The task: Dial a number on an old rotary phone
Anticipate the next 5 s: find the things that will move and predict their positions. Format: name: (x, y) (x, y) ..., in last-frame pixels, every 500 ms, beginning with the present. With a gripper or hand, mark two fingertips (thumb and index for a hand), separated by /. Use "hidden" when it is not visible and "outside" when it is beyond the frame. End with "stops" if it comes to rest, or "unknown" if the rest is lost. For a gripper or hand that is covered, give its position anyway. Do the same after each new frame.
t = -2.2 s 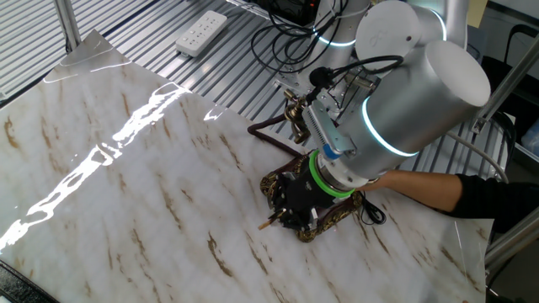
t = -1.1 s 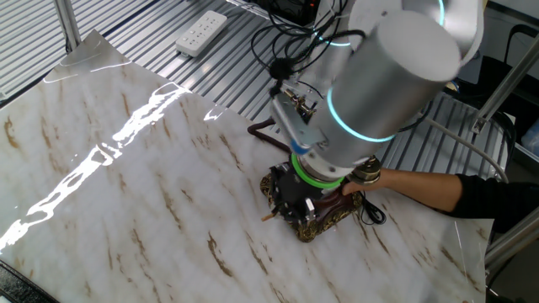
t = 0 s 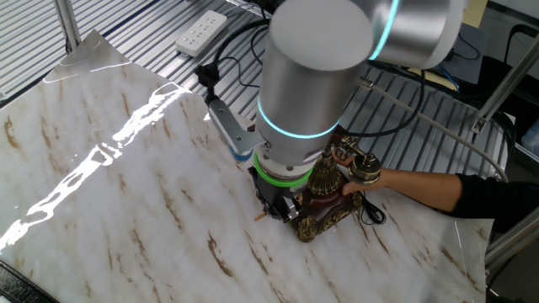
wooden stick: (268, 212) (263, 212) (255, 210) (248, 210) (246, 210) (246, 210) (246, 210) (246, 210) (246, 212) (245, 221) (247, 231)
pen with black cap: hidden hidden hidden hidden hidden hidden hidden hidden hidden (282, 277) (295, 274)
hand on the left: outside outside outside outside outside outside outside outside outside (305, 296)/(297, 295) (321, 289)/(314, 289)
gripper: (269, 211)/(267, 208) (262, 210)/(261, 207) (254, 208)/(253, 205) (248, 209)/(246, 207) (247, 210)/(245, 207) (248, 209)/(246, 207) (248, 209)/(246, 207) (248, 209)/(246, 207) (247, 212)/(245, 210) (246, 223)/(244, 220) (251, 235)/(249, 232)

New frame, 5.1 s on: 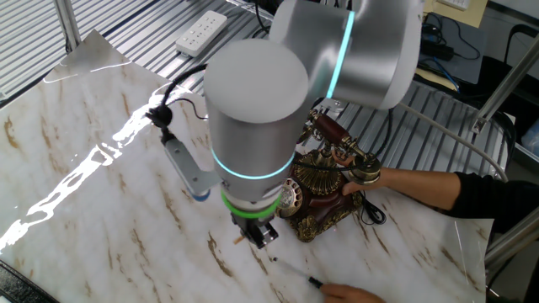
wooden stick: (248, 234) (251, 247) (243, 259) (242, 262) (248, 257) (250, 259) (243, 263) (221, 242) (212, 231) hidden (294, 255)
pen with black cap: (300, 273) (259, 257) (253, 255) stops
hand on the left: (327, 287)/(320, 287) (285, 273)/(278, 272) (278, 273)/(270, 274) (309, 285)/(298, 287) (324, 286)/(316, 291) (326, 287)/(318, 292) (327, 287)/(318, 292) (328, 284)/(318, 289) (221, 293)/(199, 281) (203, 226)/(183, 224) (260, 250)/(242, 247)
gripper: (251, 235)/(249, 232) (253, 250)/(251, 247) (246, 261)/(244, 258) (245, 262)/(243, 259) (251, 258)/(249, 256) (252, 259)/(250, 257) (255, 259)/(250, 252) (252, 261)/(247, 253) (247, 261)/(241, 253) (238, 255)/(232, 247) (239, 253)/(233, 246)

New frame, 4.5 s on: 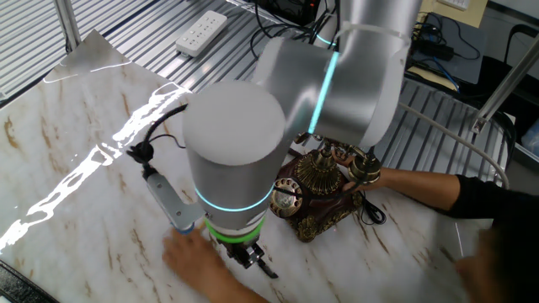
wooden stick: hidden (294, 255) (279, 256) (242, 258) (234, 259) stops
pen with black cap: (252, 254) (250, 254) (247, 255) (240, 259) stops
hand on the left: (203, 226)/(183, 224) (260, 250)/(242, 247) (271, 260)/(257, 257) (244, 261)/(234, 259) (237, 263)/(228, 260) (234, 267)/(227, 261) (236, 273)/(227, 264) (240, 280)/(229, 267) (244, 287)/(230, 270) outside outside
gripper: (238, 255)/(232, 247) (239, 253)/(233, 246) (240, 254)/(234, 246) (242, 252)/(236, 244) (243, 250)/(237, 243) (241, 254)/(235, 246) (240, 258)/(234, 250) (244, 265)/(229, 252) (244, 266)/(229, 254) (242, 269)/(227, 258) (242, 270)/(227, 258)

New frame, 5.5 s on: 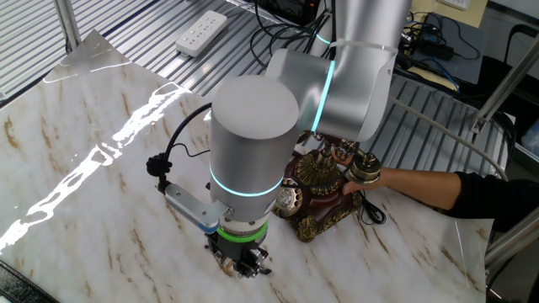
wooden stick: (233, 258) (233, 258) (233, 258) (233, 258) (233, 259) (232, 260) (232, 260) (230, 257) (221, 240) (231, 213) (243, 197)
hand on the left: outside outside outside outside outside outside outside outside outside (408, 238)/(394, 237) (395, 239)/(371, 233)
gripper: (241, 273)/(226, 262) (239, 273)/(223, 262) (240, 273)/(224, 263) (237, 270)/(226, 264) (235, 270)/(227, 265) (234, 269)/(228, 266) (232, 268)/(229, 267) (227, 261)/(224, 259) (221, 242)/(218, 240) (230, 219)/(227, 217) (239, 203)/(237, 200)

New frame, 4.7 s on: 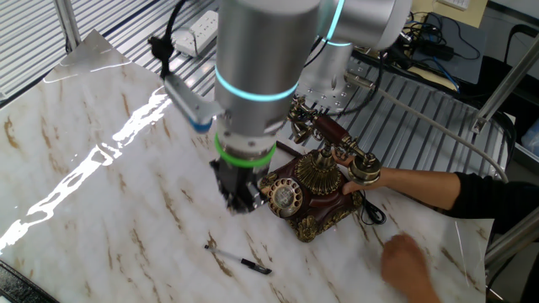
wooden stick: (235, 203) (248, 194) (259, 190) (263, 190) (265, 192) (267, 194) (268, 195) (271, 195) stops
hand on the left: (408, 238)/(394, 237) (387, 240)/(356, 231) (372, 222)/(336, 212) (369, 221)/(335, 212) stops
gripper: (233, 211)/(231, 209) (245, 202)/(243, 200) (255, 198)/(254, 195) (258, 197)/(256, 195) (262, 200)/(260, 198) (263, 201)/(261, 198) (263, 202)/(261, 200) (266, 201)/(264, 198) stops

